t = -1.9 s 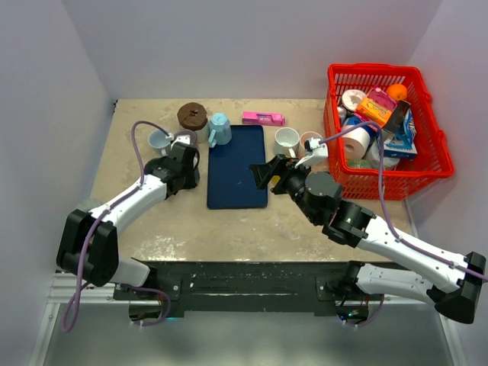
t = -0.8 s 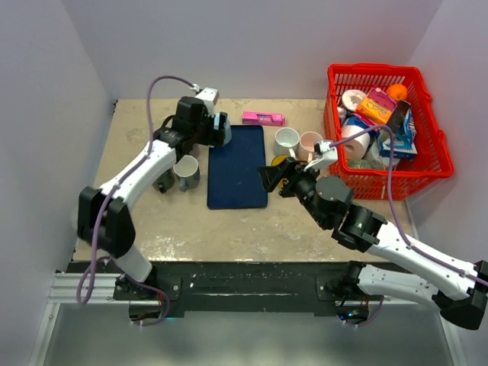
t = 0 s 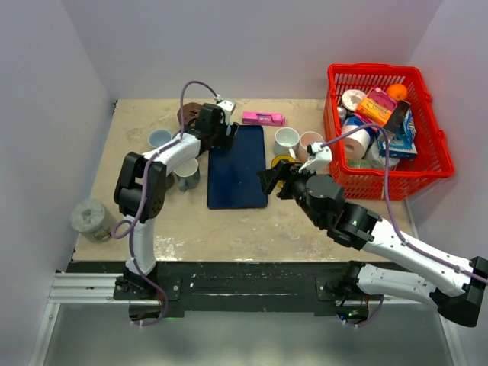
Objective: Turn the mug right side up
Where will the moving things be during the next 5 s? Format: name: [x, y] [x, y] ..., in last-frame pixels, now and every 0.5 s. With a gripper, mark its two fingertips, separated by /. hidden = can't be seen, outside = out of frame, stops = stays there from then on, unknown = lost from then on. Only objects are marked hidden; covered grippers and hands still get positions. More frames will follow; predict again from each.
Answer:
light blue mug: [220, 130] [220, 130] [221, 130] [226, 128] [232, 124] [239, 104] [241, 112] [239, 114] [235, 114] [230, 116] [228, 116]
robot's left gripper: [208, 134]/[229, 142] [204, 132]/[222, 139] [211, 136]/[219, 139] [215, 138]/[218, 139] [226, 133]/[228, 133] [234, 113]/[235, 113] [241, 131]/[240, 132] [236, 133]/[236, 134] [234, 131]/[233, 132] [230, 133]/[230, 135] [227, 132]/[227, 134]
robot's right gripper: [258, 171]/[281, 171] [253, 172]/[277, 172] [253, 172]/[276, 172] [255, 171]/[278, 171] [260, 169]/[282, 170] [257, 169]/[279, 163] [249, 156]/[266, 147] [244, 141]/[256, 134] [242, 137]/[254, 130] [239, 138]/[252, 131] [237, 143]/[249, 136]

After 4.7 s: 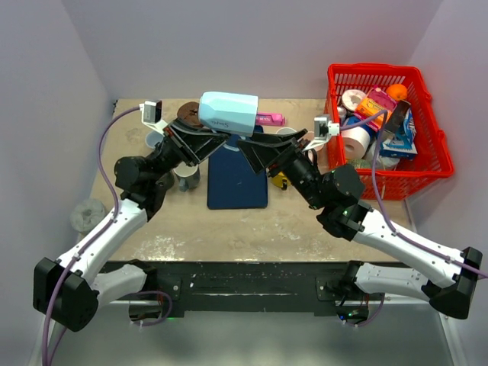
light blue mug: [228, 115] [229, 116] [229, 117] [228, 118] [233, 120] [271, 136] [306, 154] [310, 165] hidden hidden [308, 176]
robot's left gripper: [229, 133]/[229, 134] [229, 133]/[229, 134] [230, 134]/[229, 136] [230, 136]/[229, 138] [236, 134]/[231, 144] [236, 154]/[246, 160] [217, 155]/[237, 162] [215, 158]/[236, 165] stops
robot's right gripper: [237, 140]/[249, 133] [230, 148]/[241, 139] [229, 146]/[235, 142] [235, 143]/[239, 140] [241, 142]/[243, 141] [279, 152]/[283, 152] [316, 175]/[320, 175] [316, 185]/[320, 186] [311, 189]/[314, 189] [307, 183]/[312, 184] [297, 173]/[321, 175]

